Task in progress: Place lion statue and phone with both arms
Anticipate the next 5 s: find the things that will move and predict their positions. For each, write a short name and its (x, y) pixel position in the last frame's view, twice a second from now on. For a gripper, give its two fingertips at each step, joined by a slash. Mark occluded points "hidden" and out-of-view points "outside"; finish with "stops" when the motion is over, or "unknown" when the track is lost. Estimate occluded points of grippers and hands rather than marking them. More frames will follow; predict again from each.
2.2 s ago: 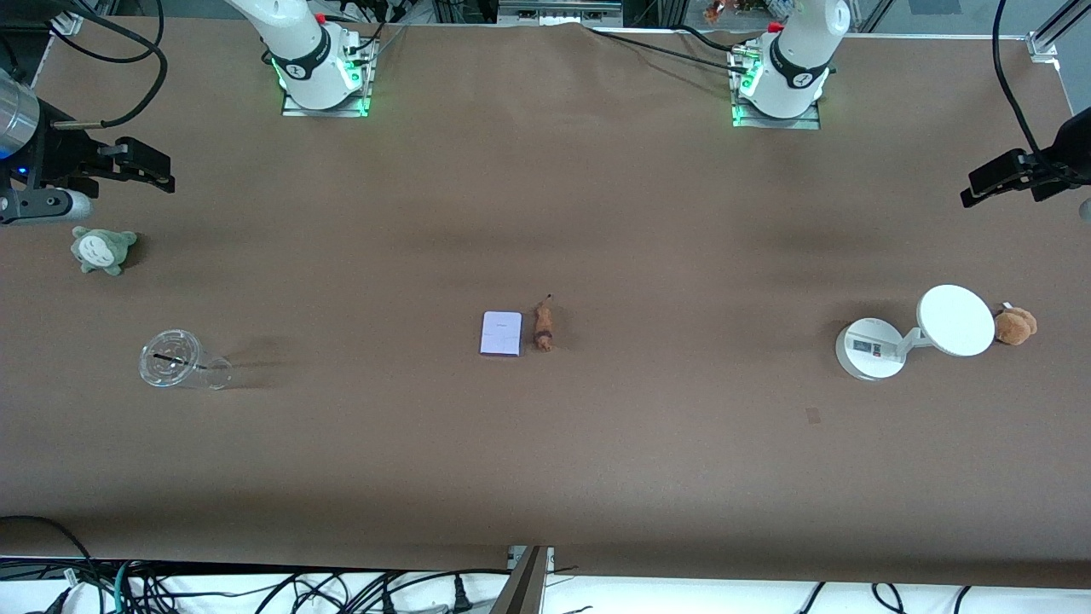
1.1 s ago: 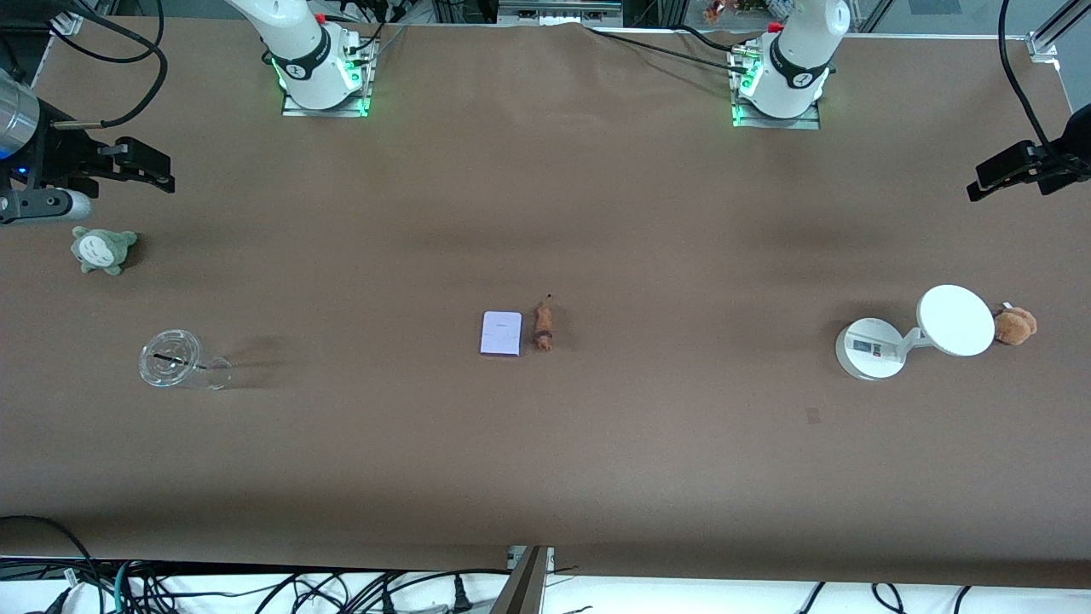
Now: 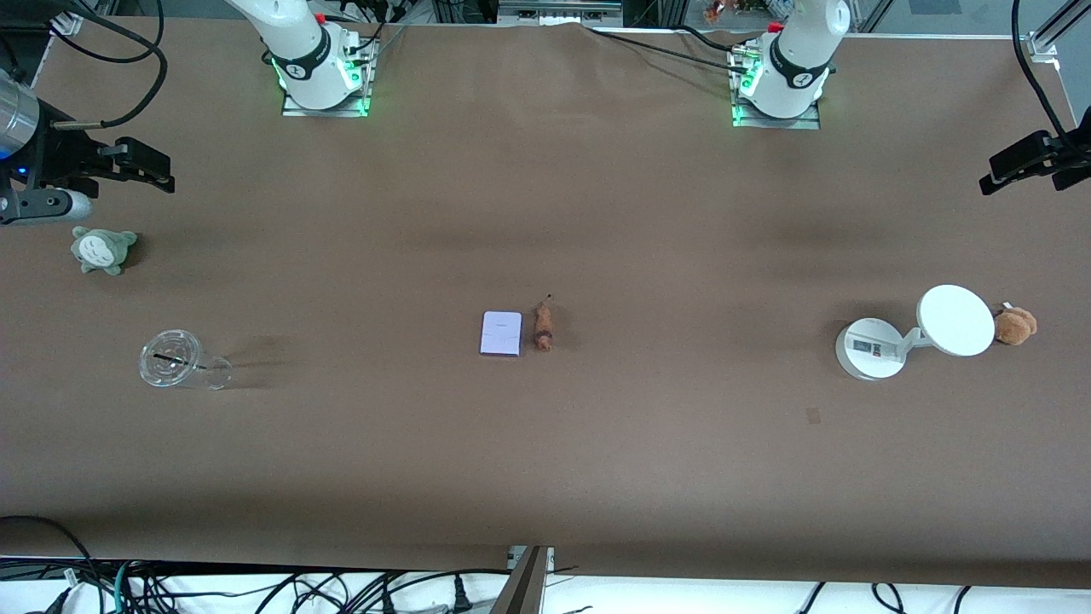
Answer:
robot's left gripper: (985, 188)/(1053, 183) (984, 186)/(1052, 181) (984, 186)/(1052, 181) (983, 185)/(1051, 179) (982, 182)/(1050, 176) (965, 189)/(1032, 184) (968, 188)/(1035, 182) (961, 192)/(1026, 183) (842, 239)/(900, 228) (675, 308)/(723, 293) (568, 302)/(615, 288)

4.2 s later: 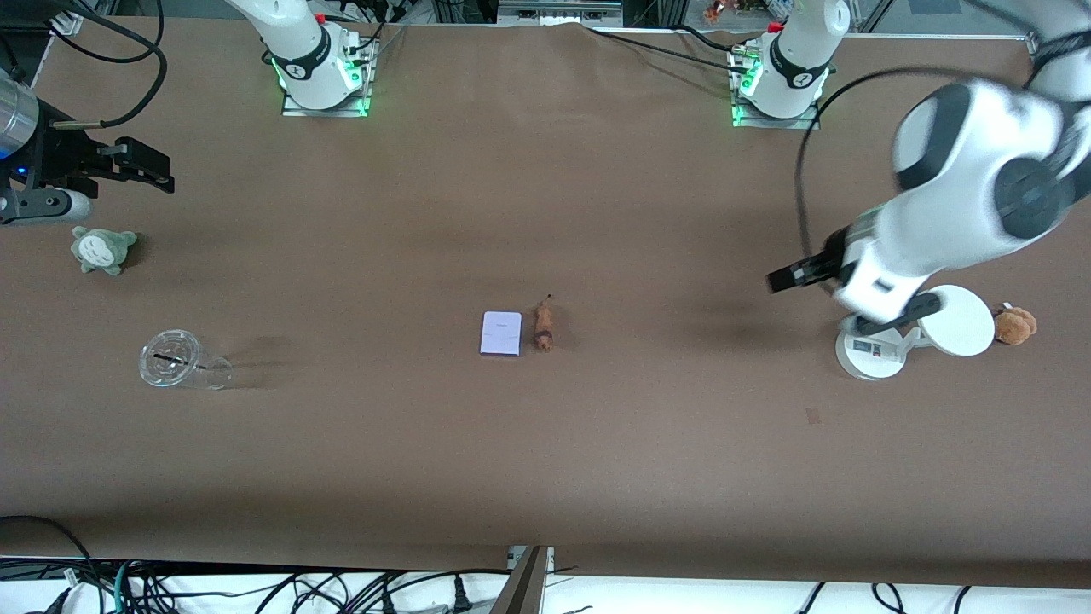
robot's left gripper: (770, 283)/(821, 267) (628, 310)/(676, 296) (541, 302)/(587, 290) (521, 312)/(566, 304) (519, 325)/(564, 321) (529, 331)/(556, 329) (539, 343)/(557, 342) (620, 366)/(640, 365) (718, 348)/(738, 348) (786, 352)/(805, 354) (793, 359)/(811, 360)
robot's right gripper: (99, 191)/(168, 186) (99, 191)/(169, 187) (99, 191)/(169, 187) (99, 191)/(169, 187) (99, 191)/(169, 187) (104, 195)/(174, 190) (177, 240)/(240, 230) (258, 291)/(313, 278) (354, 314)/(404, 312) (459, 306)/(505, 311) (481, 314)/(524, 320)

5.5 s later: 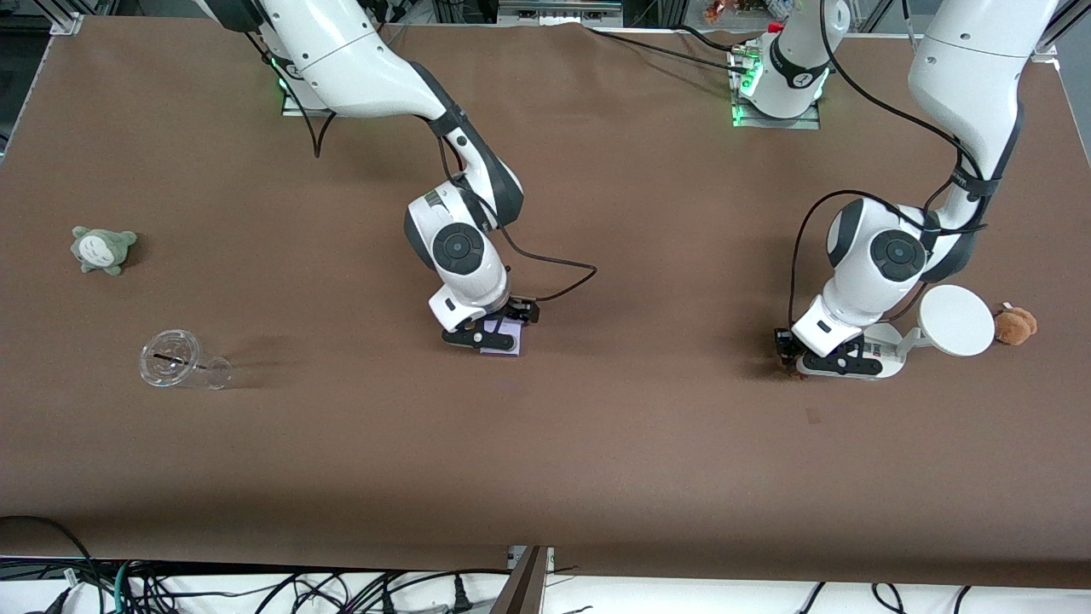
lavender folded phone: (501, 333) (501, 333) (501, 334) (500, 336) (478, 357) (386, 377) (307, 380) (300, 376) (293, 374) (282, 372) (279, 372)
robot's left gripper: (785, 360)/(803, 361) (774, 354)/(809, 358) (799, 311)/(856, 317) (869, 222)/(935, 223) (930, 146)/(1006, 146) (919, 143)/(994, 146) (937, 154)/(1008, 157) (947, 157)/(1018, 159) (955, 191)/(1028, 191) (951, 206)/(1023, 205) (945, 213)/(1016, 213)
robot's right gripper: (481, 316)/(524, 322) (483, 322)/(526, 327) (479, 327)/(522, 332) (483, 330)/(520, 334) (464, 350)/(501, 355) (360, 373)/(400, 373) (280, 380)/(320, 376) (283, 376)/(323, 371) (270, 369)/(308, 366) (258, 369)/(297, 367) (253, 369)/(292, 366)

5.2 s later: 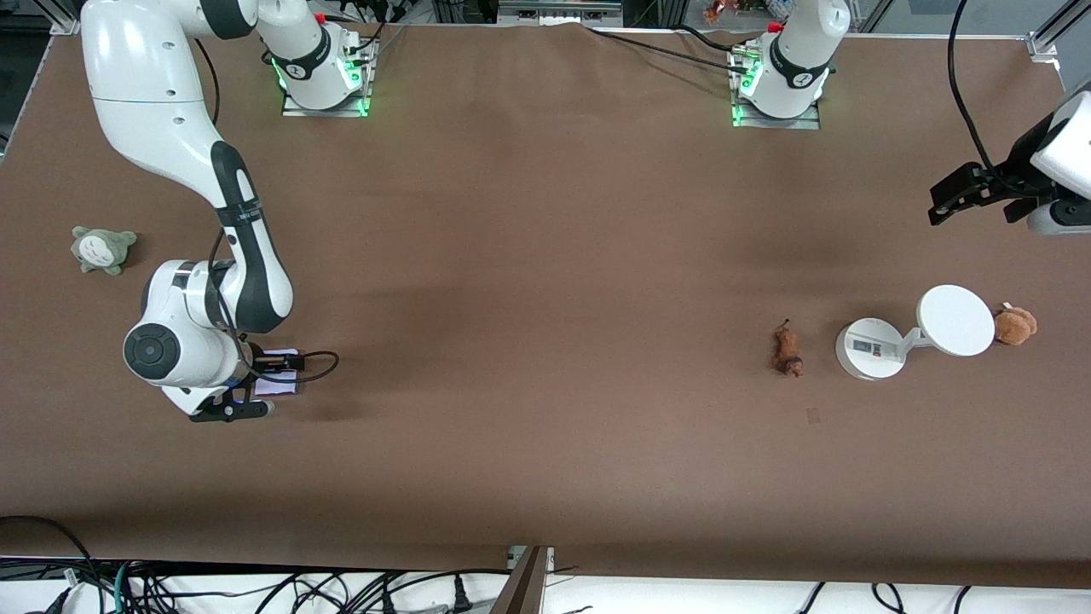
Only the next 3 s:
robot's right gripper: (251, 369)/(294, 366) (241, 379)/(289, 375) (215, 370)/(269, 364) (161, 291)/(223, 282) (139, 207)/(202, 197) (104, 185)/(176, 176) (110, 194)/(182, 184)

